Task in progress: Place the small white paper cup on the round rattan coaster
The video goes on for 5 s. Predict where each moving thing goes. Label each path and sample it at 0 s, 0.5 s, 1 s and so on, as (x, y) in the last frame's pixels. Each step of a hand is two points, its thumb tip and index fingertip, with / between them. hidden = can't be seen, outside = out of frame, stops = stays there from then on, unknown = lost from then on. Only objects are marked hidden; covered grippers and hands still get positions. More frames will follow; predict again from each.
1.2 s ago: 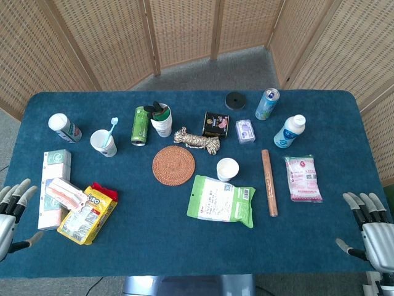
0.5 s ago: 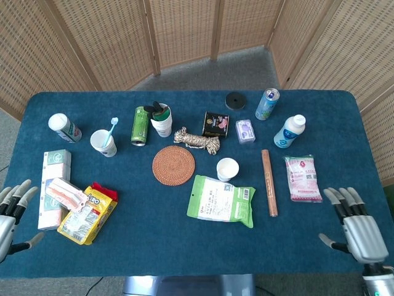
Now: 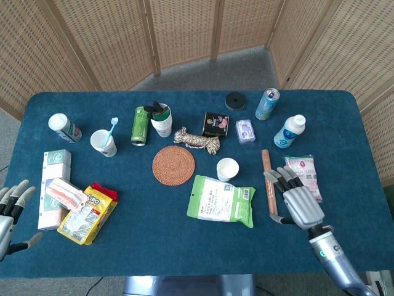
small white paper cup: (227, 170) (227, 170) (227, 170) (227, 170) (227, 172) (219, 176) (188, 171) (170, 171) (165, 169) (164, 166) (164, 162)
right robot hand: (271, 215)/(265, 173) (241, 198)/(231, 158) (235, 190)/(219, 150) (231, 187)/(217, 147) (224, 183)/(219, 160) (215, 183)/(209, 162) (190, 179)/(180, 156) (174, 180)/(161, 155) (169, 179)/(157, 153) (167, 176)/(156, 151) (165, 177)/(151, 145)

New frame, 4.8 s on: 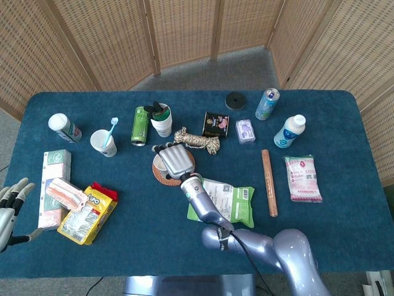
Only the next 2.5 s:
left robot hand: (42, 229)/(34, 184) (41, 229)/(32, 184) (44, 230)/(36, 186) (48, 235)/(42, 189) (49, 236)/(43, 191) (49, 237)/(44, 192)
right robot hand: (166, 177)/(153, 149) (163, 176)/(148, 139) (186, 167)/(172, 128) (241, 168)/(241, 125) (298, 184)/(304, 142) (329, 210)/(340, 167)

